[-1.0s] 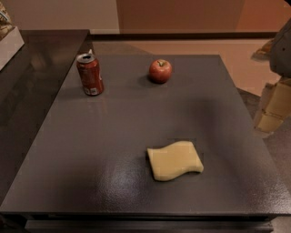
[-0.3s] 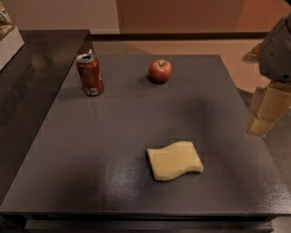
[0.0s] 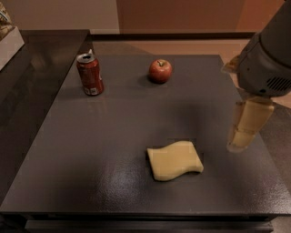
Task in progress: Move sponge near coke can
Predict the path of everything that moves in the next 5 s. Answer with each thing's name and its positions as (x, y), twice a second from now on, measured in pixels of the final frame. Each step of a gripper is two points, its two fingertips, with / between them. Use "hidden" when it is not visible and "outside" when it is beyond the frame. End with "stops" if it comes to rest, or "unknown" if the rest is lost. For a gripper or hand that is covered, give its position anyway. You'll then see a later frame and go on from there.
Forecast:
yellow sponge: (175, 161) (175, 161) (175, 161) (175, 161) (175, 161) (174, 157) (165, 143) (153, 125) (141, 107) (128, 101) (119, 100)
robot gripper: (235, 149)/(223, 70) (218, 167)/(202, 88) (203, 185)/(185, 107) (195, 190)/(179, 115) (188, 187)/(174, 125) (183, 172)/(175, 137) (172, 155)/(169, 130) (159, 136)/(158, 114) (146, 118)/(148, 98) (132, 111)/(134, 94) (122, 109)/(125, 92)

